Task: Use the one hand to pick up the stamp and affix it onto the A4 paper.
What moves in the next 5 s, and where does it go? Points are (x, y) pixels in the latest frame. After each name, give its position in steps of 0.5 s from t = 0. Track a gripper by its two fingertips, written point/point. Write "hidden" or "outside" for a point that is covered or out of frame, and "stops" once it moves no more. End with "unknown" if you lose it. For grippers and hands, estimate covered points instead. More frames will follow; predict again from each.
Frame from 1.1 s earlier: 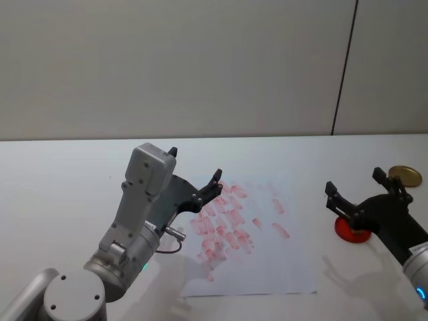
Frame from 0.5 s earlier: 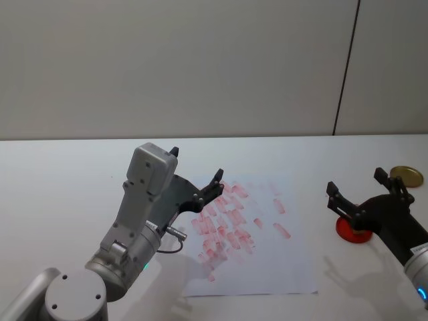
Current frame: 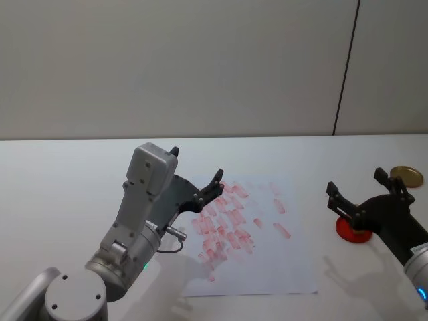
wooden stamp: (356, 219) (356, 219) (356, 219) (356, 219) (356, 219) (357, 220) (360, 221) (363, 224) (362, 220) (348, 200) (308, 201)
robot's right gripper: (328, 188)/(372, 174) (331, 184)/(374, 172) (337, 186)/(379, 178) (341, 203)/(383, 198) (338, 213)/(377, 210) (345, 217)/(366, 215) (353, 221)/(363, 221) (356, 229)/(365, 228) (356, 226)/(366, 225) (342, 191)/(352, 190) (299, 188)/(308, 186)

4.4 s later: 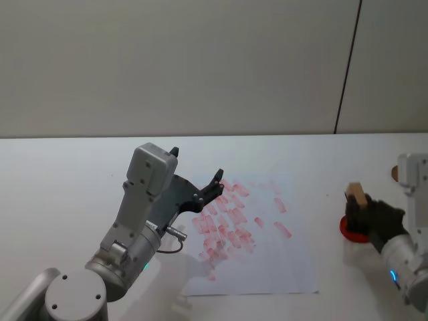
wooden stamp: (356, 199) (316, 201) (276, 203) (262, 215) (256, 221) (259, 219) (263, 214) (297, 202) (330, 190) (356, 205) (360, 216)
robot's right gripper: (347, 197)/(357, 196) (310, 185)/(320, 183) (268, 206)/(277, 203) (253, 222)/(261, 219) (252, 228)/(260, 225) (252, 231)/(261, 229) (257, 216)/(266, 214) (281, 171)/(290, 169) (326, 175)/(336, 174) (348, 208)/(358, 208) (353, 218)/(363, 218)

